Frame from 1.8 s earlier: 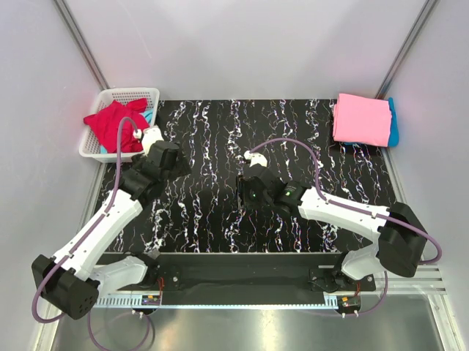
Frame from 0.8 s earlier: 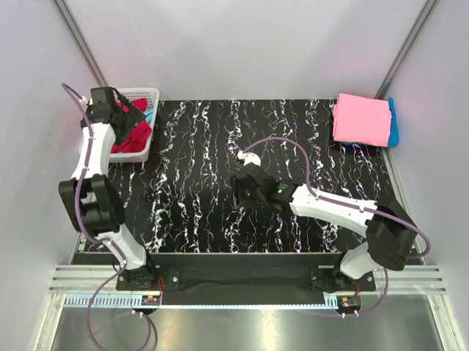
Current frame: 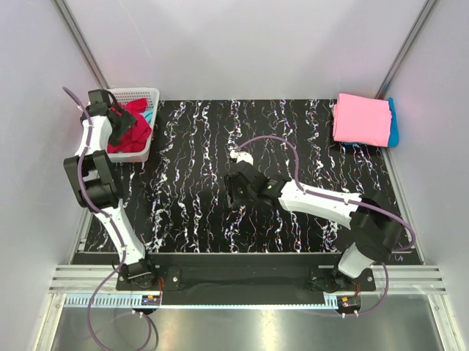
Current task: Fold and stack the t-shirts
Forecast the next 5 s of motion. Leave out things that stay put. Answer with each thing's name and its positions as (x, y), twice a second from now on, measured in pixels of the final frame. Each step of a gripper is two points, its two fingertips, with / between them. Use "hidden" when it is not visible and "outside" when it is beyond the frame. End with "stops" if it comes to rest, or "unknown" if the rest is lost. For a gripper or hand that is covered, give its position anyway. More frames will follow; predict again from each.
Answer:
red t-shirt: (117, 127) (119, 128) (131, 123) (193, 127) (254, 171) (264, 207) (264, 207) (264, 207) (264, 207) (264, 207) (270, 211)
left gripper: (125, 132)/(136, 121) (125, 132)/(130, 126) (137, 113)/(141, 109) (177, 109)/(180, 104) (198, 137)/(200, 130) (206, 177)/(206, 159) (230, 209)/(229, 181) (226, 219)/(225, 196) (209, 209)/(205, 191) (205, 208)/(200, 190) (207, 210)/(201, 190)
right gripper: (229, 205)/(226, 176) (226, 207)/(222, 179) (231, 204)/(224, 177) (262, 186)/(256, 163) (287, 174)/(281, 153) (281, 185)/(279, 161) (267, 208)/(270, 181) (251, 238)/(248, 210) (242, 242)/(238, 218) (244, 233)/(240, 224) (274, 217)/(271, 211)

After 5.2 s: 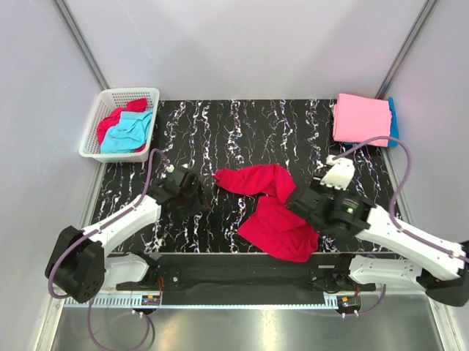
red t-shirt: (274, 213) (276, 214) (276, 214) (276, 214) (276, 214) (275, 214) (275, 214) (275, 213) (278, 211) (285, 209) (295, 208)
left gripper: (208, 211)/(202, 190) (209, 211)/(203, 189) (210, 210)/(204, 188) (210, 210)/(204, 188) (210, 210)/(204, 188) (210, 210)/(204, 189) (210, 210)/(204, 189) (212, 209)/(206, 189) (221, 198)/(218, 179) (232, 187)/(232, 171) (239, 189)/(241, 174)
right gripper: (290, 208)/(288, 203) (273, 213)/(270, 206) (265, 234)/(258, 215) (265, 237)/(257, 217) (267, 237)/(261, 226) (266, 230)/(262, 222) (265, 221)/(261, 214) (267, 211)/(264, 204) (291, 189)/(292, 183) (324, 169)/(328, 164) (357, 159)/(360, 154)

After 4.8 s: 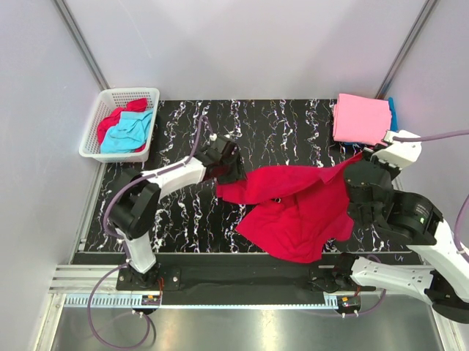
red t-shirt: (295, 206) (297, 211) (296, 211) (288, 209) (280, 210) (276, 210) stops
left gripper: (240, 181)/(243, 168) (235, 205)/(237, 187) (229, 199)/(232, 189) (226, 174)/(229, 170) (227, 165)/(233, 156) (225, 163)/(231, 151) (224, 172)/(229, 161) (224, 178)/(229, 168) stops
right gripper: (359, 158)/(362, 154) (354, 160)/(357, 156) (349, 162)/(352, 157) (342, 163)/(345, 159) (326, 175)/(325, 169) (311, 187)/(309, 180) (309, 189)/(306, 181) (309, 190)/(305, 179) (308, 190)/(304, 178) stops

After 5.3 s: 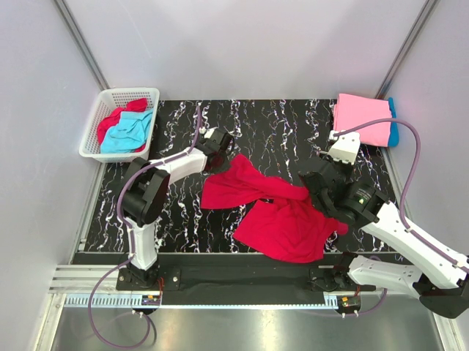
red t-shirt: (276, 211) (276, 210) (279, 205) (279, 189) (269, 173) (257, 161) (237, 170) (229, 185) (233, 165) (218, 157) (184, 170)
left gripper: (225, 171)/(229, 167) (219, 165)/(223, 160) (188, 148)/(191, 144) (130, 136)/(131, 132) (144, 116)/(146, 111) (150, 104)/(151, 99) (111, 126)/(111, 121) (133, 133)/(133, 127) (138, 111)/(139, 106) (136, 109)/(137, 105) (132, 146)/(133, 141)
right gripper: (307, 191)/(301, 176) (315, 189)/(311, 179) (357, 175)/(357, 169) (417, 143)/(419, 138) (381, 119)/(382, 113) (351, 106)/(351, 100) (351, 137)/(351, 132) (309, 130)/(308, 125) (345, 110)/(341, 101) (363, 113)/(357, 101) (334, 149)/(323, 139)

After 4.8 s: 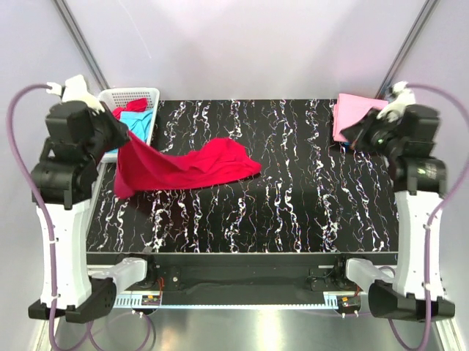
red t-shirt: (183, 167) (185, 178) (186, 178) (186, 178) (186, 178) (186, 178) (194, 179) (226, 171) (239, 197) (240, 207) (240, 207)
left gripper: (128, 136)/(128, 131) (140, 167)/(143, 162) (144, 175)/(147, 172) (146, 176)/(149, 173) (146, 176)/(149, 173) (146, 176)/(149, 173) (144, 177)/(147, 174) (143, 171)/(145, 167) (143, 169)/(145, 164) (145, 171)/(146, 167) (146, 172)/(147, 167)
right gripper: (351, 146)/(341, 132) (299, 157)/(285, 152) (263, 140)/(252, 135) (244, 153)/(231, 149) (243, 152)/(229, 148) (235, 156)/(229, 154) (243, 155)/(239, 153) (285, 148)/(280, 143) (306, 176)/(299, 167) (300, 209)/(303, 188) (295, 216)/(301, 191)

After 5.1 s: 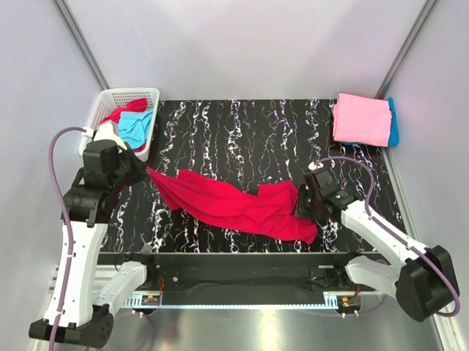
red t-shirt: (240, 207) (240, 207) (240, 207) (240, 207) (240, 207) (240, 207) (245, 203) (253, 197) (253, 180) (251, 163) (271, 137)
left gripper: (146, 172)/(147, 167) (147, 172)/(148, 167) (147, 173)/(149, 168) (147, 173)/(149, 169) (147, 174)/(149, 169) (147, 174)/(148, 170) (145, 172)/(146, 168) (142, 168)/(144, 164) (142, 118)/(143, 113) (146, 112)/(148, 108) (120, 127)/(122, 123)
right gripper: (295, 216)/(300, 191) (294, 210)/(298, 189) (296, 208)/(300, 192) (295, 211)/(301, 195) (295, 212)/(302, 198) (295, 212)/(300, 203) (306, 195)/(308, 189) (325, 164)/(324, 159) (345, 119)/(345, 113) (348, 102)/(349, 96) (385, 116)/(385, 110)

